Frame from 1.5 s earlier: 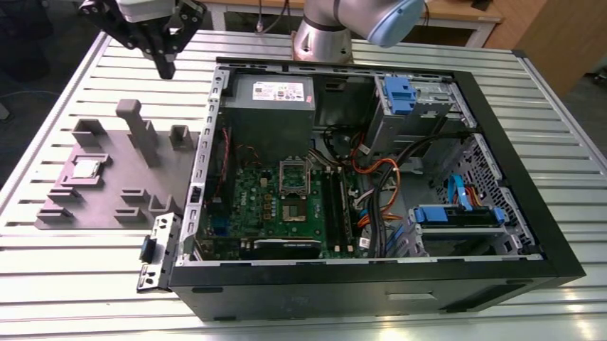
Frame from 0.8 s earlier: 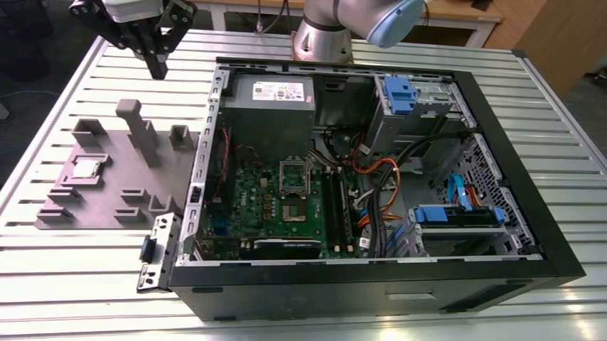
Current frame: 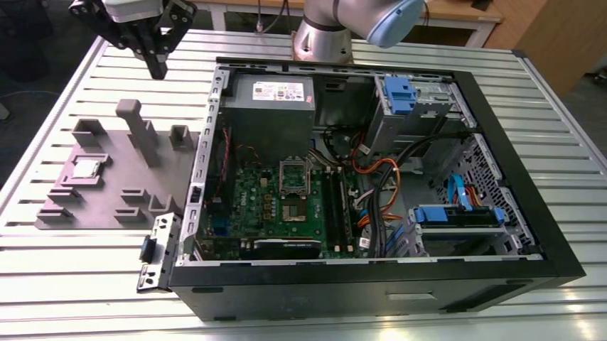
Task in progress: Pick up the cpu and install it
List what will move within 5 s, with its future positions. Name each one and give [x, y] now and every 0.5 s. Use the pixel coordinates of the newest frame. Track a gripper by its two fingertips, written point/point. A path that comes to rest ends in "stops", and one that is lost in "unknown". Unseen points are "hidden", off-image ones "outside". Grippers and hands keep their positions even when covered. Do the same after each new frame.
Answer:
gripper: [163, 80]/[163, 80] [161, 80]/[160, 80] [152, 81]/[152, 81] [141, 81]/[140, 81] [131, 82]/[131, 82] [124, 84]/[123, 84] [114, 86]/[113, 86] [101, 88]/[101, 88] [94, 90]/[94, 90] stops

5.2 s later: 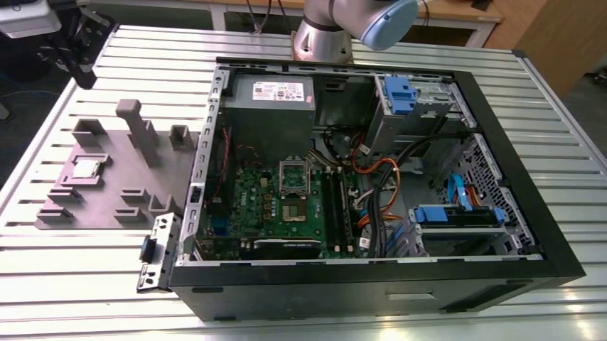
gripper: [93, 91]/[92, 91] [90, 91]/[90, 91] [85, 91]/[84, 91] [77, 91]/[77, 91] [70, 91]/[69, 91] [62, 92]/[61, 92] [52, 92]/[51, 92] [39, 92]/[39, 92] stops

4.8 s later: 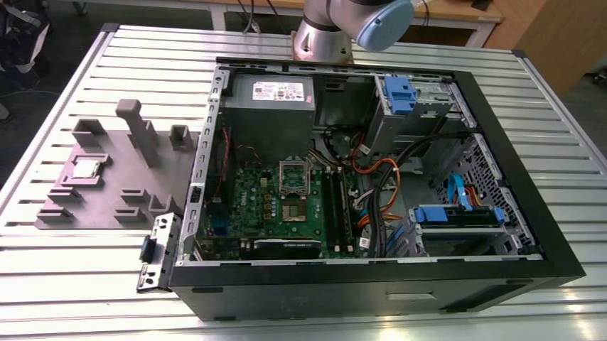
gripper: [36, 93]/[36, 93] [37, 93]/[34, 93] [46, 93]/[25, 92] [53, 92]/[16, 90] [57, 91]/[9, 88] [58, 92]/[9, 91] [61, 97]/[12, 96] [63, 102]/[15, 101] [63, 106]/[15, 105] [64, 111]/[16, 110] [64, 111]/[16, 110]

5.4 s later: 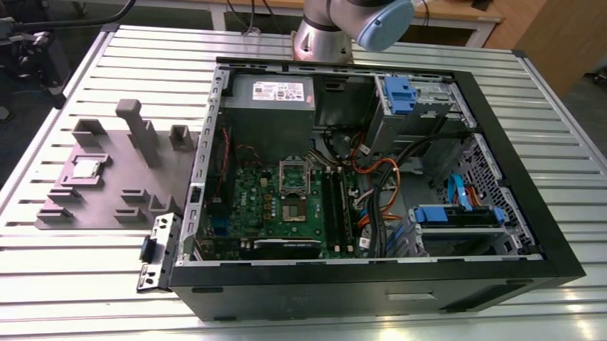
gripper: [64, 112]/[16, 111] [65, 114]/[19, 113] [66, 119]/[25, 118] [69, 123]/[29, 123] [72, 128]/[33, 128] [75, 133]/[36, 132] [75, 134]/[37, 133] [76, 135]/[38, 135] [79, 139]/[42, 139] stops

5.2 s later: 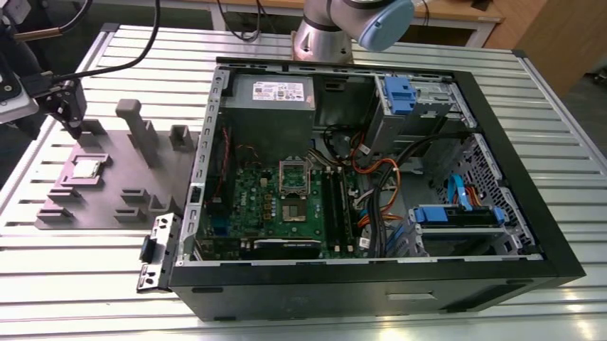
gripper: [82, 141]/[44, 143] [82, 141]/[44, 143] [83, 143]/[46, 145] [86, 147]/[49, 148] [89, 151]/[54, 152] [92, 155]/[57, 155] [95, 159]/[60, 159] [96, 161]/[62, 162] stops

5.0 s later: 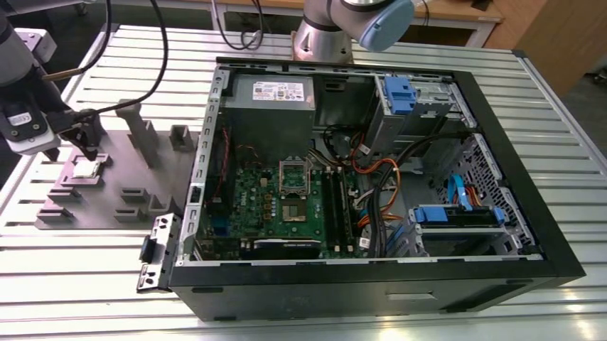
gripper: [98, 163]/[64, 164] [102, 166]/[68, 167] [104, 169]/[71, 170] [104, 170]/[71, 170] [104, 170]/[71, 170] [104, 170]/[71, 170] [105, 171]/[72, 172] [107, 172]/[75, 173] [108, 172]/[76, 173] [109, 174]/[77, 175] [106, 174]/[81, 175]

